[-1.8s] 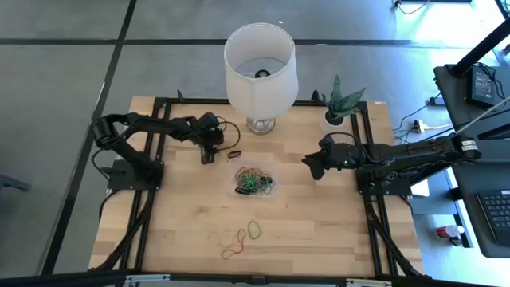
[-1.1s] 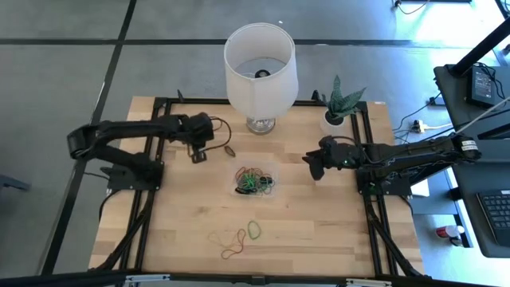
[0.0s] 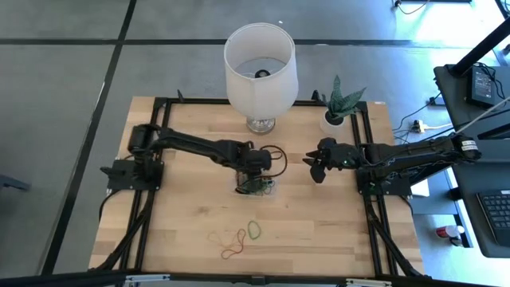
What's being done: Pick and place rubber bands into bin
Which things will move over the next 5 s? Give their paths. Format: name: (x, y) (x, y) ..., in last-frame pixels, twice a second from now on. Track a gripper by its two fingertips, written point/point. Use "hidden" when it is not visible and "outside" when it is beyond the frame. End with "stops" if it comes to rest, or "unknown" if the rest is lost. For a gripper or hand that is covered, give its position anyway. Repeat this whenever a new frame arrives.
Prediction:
green rubber band: (254, 230) (254, 230) (254, 230) (254, 230) hidden hidden hidden hidden (249, 187) stops
robot's left gripper: (259, 169)/(259, 169) (260, 175)/(262, 181) (249, 164)/(251, 172) (212, 177)/(213, 183) (202, 184)/(202, 190) (201, 187)/(200, 194) (203, 180)/(204, 187) (208, 171)/(209, 178) (208, 172)/(209, 178) (208, 172)/(209, 178) (209, 163)/(211, 169)
robot's right gripper: (303, 160)/(306, 155) (302, 161)/(305, 156) (297, 173)/(297, 173) (273, 205)/(273, 204) (261, 231)/(265, 226) (261, 227)/(262, 226) (262, 207)/(262, 207) (250, 178)/(250, 178) (256, 179)/(256, 178) (260, 182)/(260, 177) (257, 182)/(257, 172)

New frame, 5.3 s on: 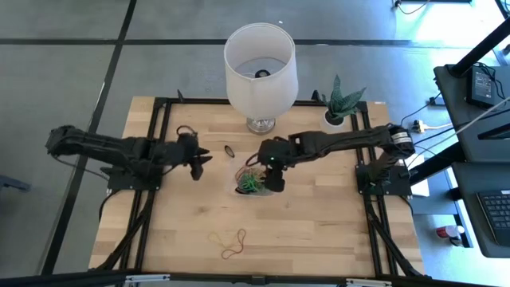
black elastic band: (229, 151) (229, 151) (229, 151) (228, 152) (224, 152) hidden hidden hidden hidden (253, 171) (253, 171)
robot's left gripper: (210, 153)/(212, 158) (214, 150)/(215, 155) (224, 144)/(224, 149) (227, 150)/(225, 154) (213, 150)/(213, 150) (238, 157)/(238, 157) (253, 171)/(253, 174) (247, 172)/(249, 179) (232, 185)/(234, 192) (225, 225)/(225, 232) (220, 235)/(220, 240)
robot's right gripper: (264, 174)/(265, 166) (272, 174)/(276, 167) (277, 185)/(283, 179) (282, 189)/(289, 184) (310, 190)/(315, 183) (315, 206)/(315, 204) (312, 201)/(312, 200) stops

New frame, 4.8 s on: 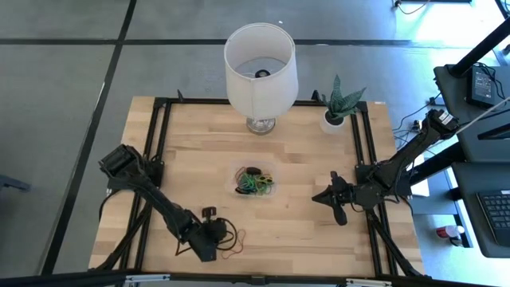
yellow rubber band: (222, 240) (222, 240) (221, 238) (220, 237) (227, 222) (246, 187) (257, 181) stops
robot's left gripper: (222, 233)/(222, 239) (221, 236)/(221, 241) (219, 242)/(219, 247) (215, 240)/(214, 243) (218, 225)/(218, 225) (241, 183)/(241, 183) (252, 180)/(252, 180) (251, 175)/(251, 181) (235, 164)/(235, 164) (215, 156)/(215, 156) (204, 158)/(204, 158)
robot's right gripper: (312, 201)/(312, 200) (312, 201)/(312, 200) (312, 201)/(312, 200) (312, 201)/(312, 200) (311, 197)/(311, 196) (309, 192)/(309, 191) (309, 191)/(309, 191) (309, 191)/(309, 191) (308, 191)/(309, 191) (307, 185)/(307, 184) (306, 182)/(306, 182)

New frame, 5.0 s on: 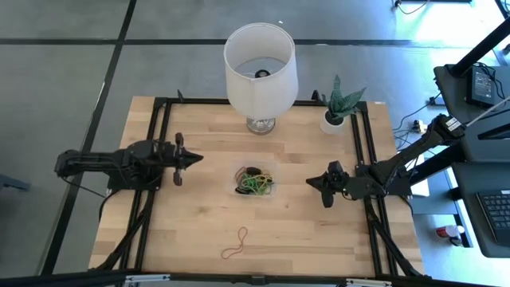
red rubber band: (236, 244) (236, 244) (236, 244) (236, 244) (236, 244) (231, 245) (227, 246) (227, 246) (227, 246) (226, 246) (226, 236)
robot's right gripper: (306, 182)/(306, 182) (302, 181)/(302, 181) (290, 208)/(290, 208) (278, 238)/(278, 238) (250, 241)/(253, 232) (236, 242)/(239, 230) (233, 237)/(233, 236) (232, 238)/(233, 235) (226, 234)/(229, 223) (230, 236)/(231, 230) (229, 233)/(229, 233)

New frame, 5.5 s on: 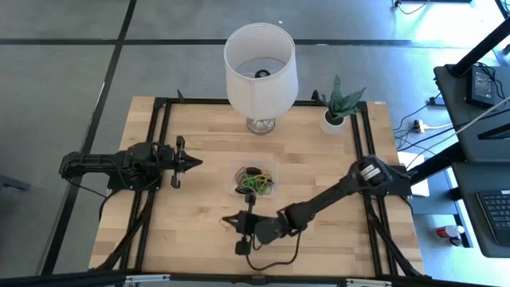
red rubber band: (226, 224) (231, 208) (236, 192) (241, 175) (242, 178) (247, 180) (251, 181) stops
robot's right gripper: (222, 221)/(222, 221) (229, 179)/(229, 179) (240, 177)/(240, 177) (240, 173)/(240, 173) (240, 181)/(242, 178) (244, 180)/(249, 173) (265, 179)/(268, 174) (289, 182)/(289, 181) (310, 178)/(310, 178) (318, 176)/(318, 176) (321, 170)/(321, 170)

